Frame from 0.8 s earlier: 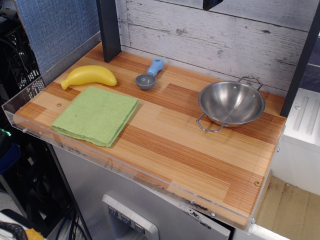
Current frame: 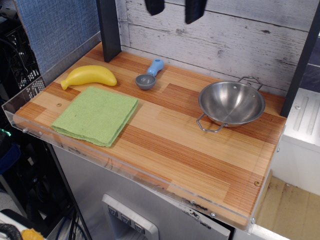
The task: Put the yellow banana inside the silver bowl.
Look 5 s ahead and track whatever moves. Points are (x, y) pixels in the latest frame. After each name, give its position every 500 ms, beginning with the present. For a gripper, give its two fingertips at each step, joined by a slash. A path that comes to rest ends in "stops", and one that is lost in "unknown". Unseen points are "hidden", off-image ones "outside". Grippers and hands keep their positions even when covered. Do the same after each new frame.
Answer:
yellow banana: (89, 76) (89, 76) (89, 76) (89, 76) (88, 75) (87, 75) (86, 74) (89, 59) (139, 44) (210, 69) (219, 94)
black robot gripper: (153, 14)/(189, 23) (99, 25)/(128, 33) (69, 38)/(93, 46) (74, 52)/(96, 60) (79, 60)/(98, 70) (77, 66)/(94, 77) (74, 71)/(90, 83) (75, 59)/(94, 69) (122, 44)/(144, 55) (191, 71)/(214, 80) (203, 96)/(225, 106)

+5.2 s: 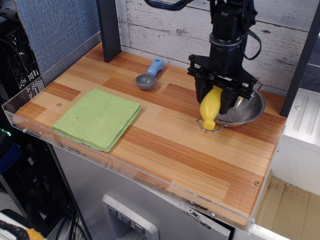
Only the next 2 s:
yellow banana: (216, 101) (223, 102) stops
black robot gripper: (202, 104)/(223, 114) (197, 99)/(226, 111) (183, 68)/(219, 79) (142, 16)/(182, 24) (131, 15)/(171, 25)

